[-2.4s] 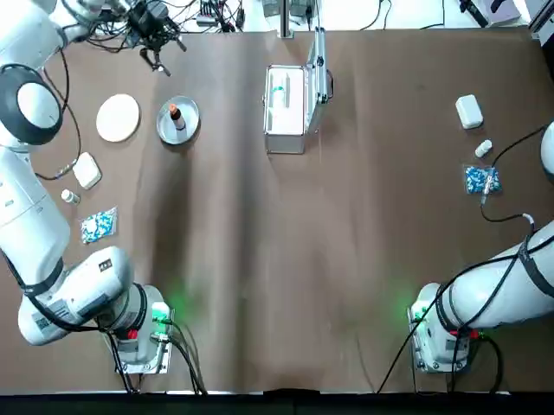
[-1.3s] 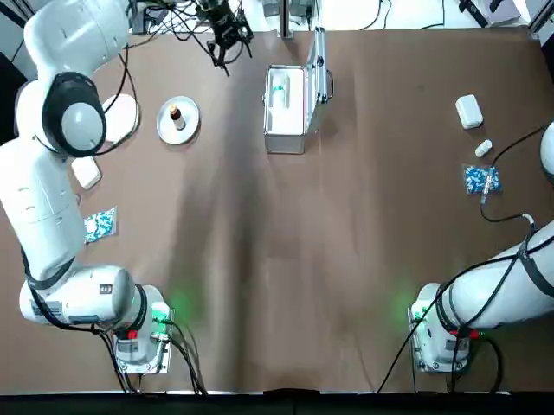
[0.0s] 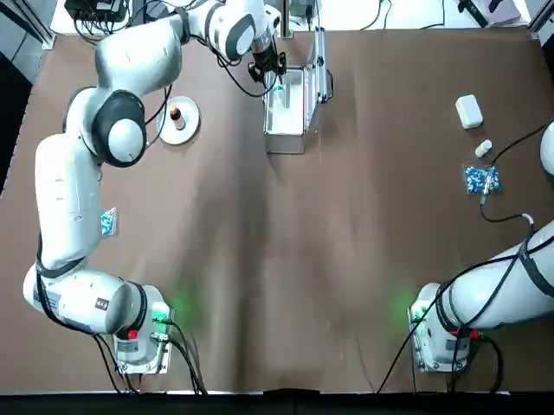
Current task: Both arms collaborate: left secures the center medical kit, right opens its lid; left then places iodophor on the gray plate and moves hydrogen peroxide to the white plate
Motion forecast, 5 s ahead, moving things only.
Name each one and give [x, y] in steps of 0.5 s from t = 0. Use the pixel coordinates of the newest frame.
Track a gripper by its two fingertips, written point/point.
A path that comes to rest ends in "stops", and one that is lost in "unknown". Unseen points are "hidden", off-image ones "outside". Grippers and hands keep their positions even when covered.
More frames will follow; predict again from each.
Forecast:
white hydrogen peroxide bottle: [278, 95] [278, 95] [278, 95] [278, 95] [278, 95] [278, 95] [277, 96] [276, 95] [274, 92] [272, 90] [255, 70]
left gripper: [265, 88]/[282, 83] [268, 95]/[284, 92] [269, 97]/[285, 94] [269, 98]/[285, 96] [270, 101]/[285, 99] [271, 103]/[284, 101] [272, 104]/[283, 102] [271, 103]/[282, 101] [269, 99]/[280, 97] [268, 95]/[278, 93] [251, 77]/[262, 73]

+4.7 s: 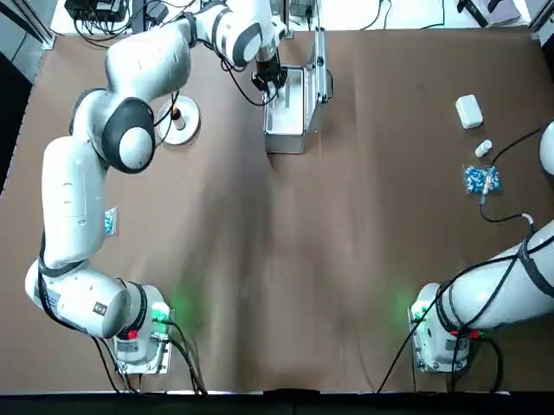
white hydrogen peroxide bottle: [272, 89] [246, 60] [219, 35] [184, 38] [158, 44] [138, 52] [124, 69] [118, 93] [112, 108] [109, 116] [110, 118]
left gripper: [267, 94]/[278, 92] [243, 68]/[254, 64] [218, 46]/[228, 40] [185, 50]/[194, 42] [159, 55]/[166, 44] [138, 56]/[143, 44] [122, 66]/[125, 54] [116, 91]/[117, 79] [111, 106]/[111, 94] [109, 114]/[108, 102] [109, 115]/[108, 103]

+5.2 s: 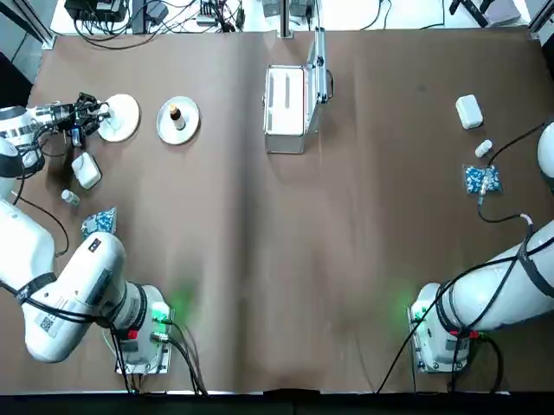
left gripper: [109, 116]/[107, 104] [109, 116]/[107, 103] [108, 120]/[106, 98] [121, 106]/[125, 83] [135, 92]/[145, 68] [148, 79]/[164, 55] [156, 72]/[177, 55] [144, 45]/[168, 34] [132, 26]/[159, 21] outside outside
right gripper: [452, 14]/[482, 12] [452, 14]/[482, 12] [450, 14]/[480, 13] [451, 11]/[481, 10] [451, 7]/[482, 6] [452, 4]/[484, 3] [462, 2]/[494, 4] [460, 4]/[492, 5] [458, 4]/[490, 5] stops

